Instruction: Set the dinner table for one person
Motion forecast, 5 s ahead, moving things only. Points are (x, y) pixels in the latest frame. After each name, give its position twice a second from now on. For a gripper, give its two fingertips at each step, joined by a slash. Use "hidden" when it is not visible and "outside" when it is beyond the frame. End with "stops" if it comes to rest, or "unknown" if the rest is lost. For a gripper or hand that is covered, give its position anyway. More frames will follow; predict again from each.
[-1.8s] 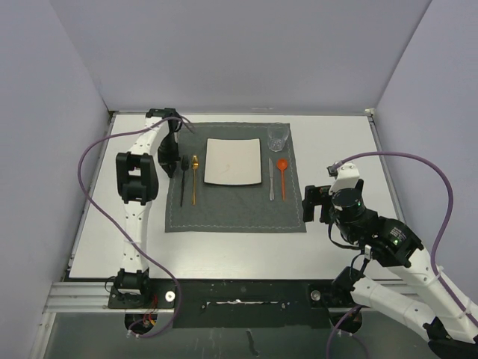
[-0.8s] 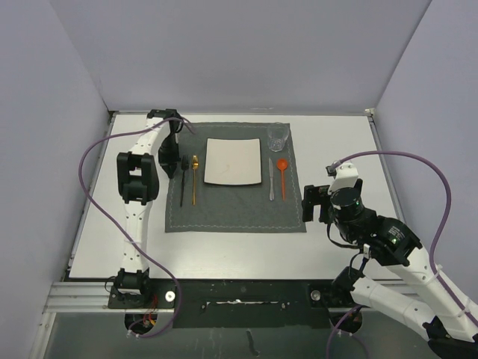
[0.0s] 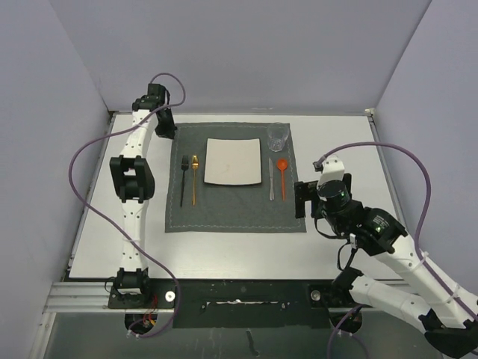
robot's left gripper: (173, 138)/(173, 138) (178, 136)/(179, 136) (178, 136)/(178, 136) (174, 138)/(175, 138) (178, 136)/(179, 135) (183, 133)/(184, 133) (175, 129)/(176, 129) (177, 133)/(178, 133) (178, 142)/(178, 142) (176, 143)/(176, 143) (173, 144)/(174, 144)
robot's right gripper: (296, 200)/(327, 194) (291, 195)/(321, 189) (289, 195)/(319, 189) (289, 195)/(319, 189) (288, 196)/(319, 189) (287, 196)/(318, 190) (287, 197)/(317, 191) (286, 199)/(316, 192) stops

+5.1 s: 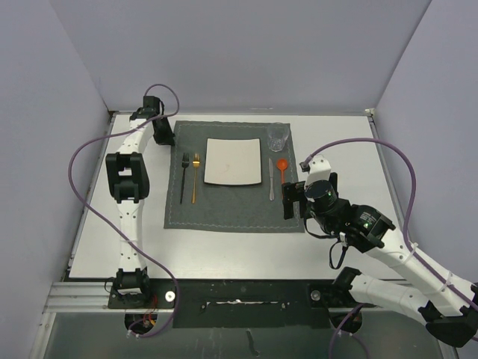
robot's left gripper: (173, 144)/(173, 144) (174, 143)/(174, 143) (169, 136)/(170, 135) (173, 209)/(173, 209) (173, 218)/(173, 218) (173, 224)/(174, 224) (173, 224)/(174, 224) (171, 224)/(172, 224) (172, 224)/(173, 224) (172, 215)/(173, 214) (156, 201)/(180, 196)
robot's right gripper: (284, 201)/(314, 194) (283, 201)/(313, 194) (281, 205)/(311, 198) (291, 210)/(322, 204) (297, 214)/(327, 208) (298, 215)/(328, 209) (299, 215)/(329, 209) (300, 215)/(330, 209) (294, 216)/(324, 209) (307, 232)/(308, 231) (294, 228)/(324, 225)

